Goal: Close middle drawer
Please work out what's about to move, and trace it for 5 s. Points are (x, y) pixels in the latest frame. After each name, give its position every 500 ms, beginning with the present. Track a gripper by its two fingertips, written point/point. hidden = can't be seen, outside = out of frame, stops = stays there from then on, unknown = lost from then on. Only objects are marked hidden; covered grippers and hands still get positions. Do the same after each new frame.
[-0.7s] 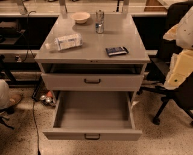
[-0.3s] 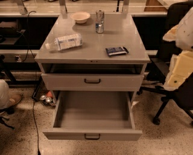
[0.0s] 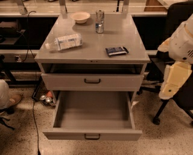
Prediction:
robot gripper with yellow fingers: (163, 97)/(159, 49) (145, 122)/(143, 80) (134, 140)/(134, 103) (129, 150)/(131, 116) (129, 151)/(131, 119) (125, 153)/(129, 128) (122, 154)/(127, 137) (121, 154)/(125, 141) (119, 154)/(124, 145) (118, 148)/(121, 142) (114, 138)/(116, 135)

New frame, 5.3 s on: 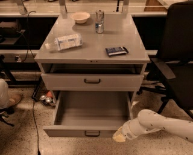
gray drawer with black handle: (93, 113) (93, 109) (93, 107) (93, 103) (93, 101) (93, 99) (93, 98) (93, 97) (93, 94) stops
robot gripper with yellow fingers: (114, 139)/(115, 135) (112, 135)/(113, 132) (109, 133)/(111, 130) (108, 128)/(109, 125) (107, 125)/(108, 122) (107, 122)/(108, 118) (106, 119)/(107, 116) (105, 115)/(106, 112) (103, 109)/(104, 106) (103, 108)/(104, 105) (108, 110)/(109, 107)

